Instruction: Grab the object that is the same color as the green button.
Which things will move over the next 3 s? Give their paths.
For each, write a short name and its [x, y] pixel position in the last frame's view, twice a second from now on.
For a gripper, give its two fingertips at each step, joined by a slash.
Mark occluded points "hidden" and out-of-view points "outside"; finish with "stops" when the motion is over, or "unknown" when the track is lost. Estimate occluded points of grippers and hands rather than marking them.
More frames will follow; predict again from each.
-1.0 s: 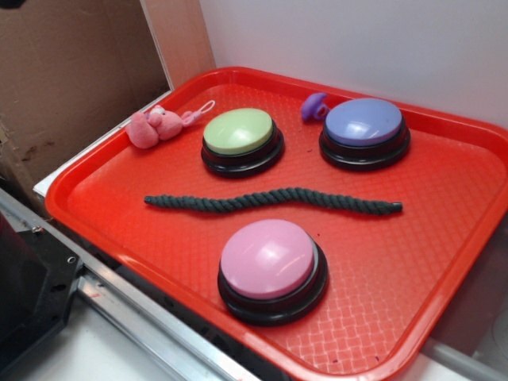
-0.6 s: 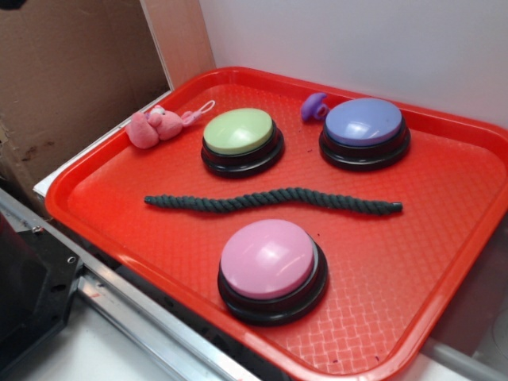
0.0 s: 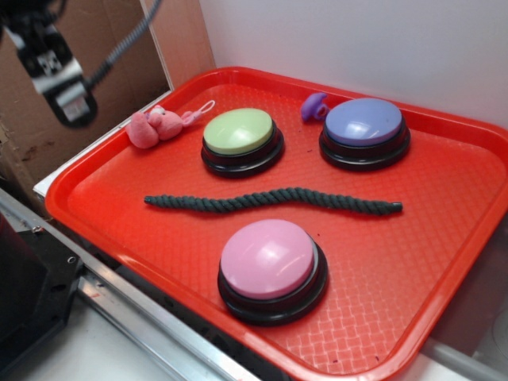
dark green twisted rope: [273, 198] [273, 198] [273, 198] [273, 194] [273, 189] [229, 163] [179, 95]
robot's right gripper: [64, 76]/[86, 105] [134, 153]/[147, 189] [181, 187]/[196, 225] [205, 190]/[217, 220] [210, 192]/[215, 206] [180, 168]/[187, 177] [141, 67]/[155, 71]

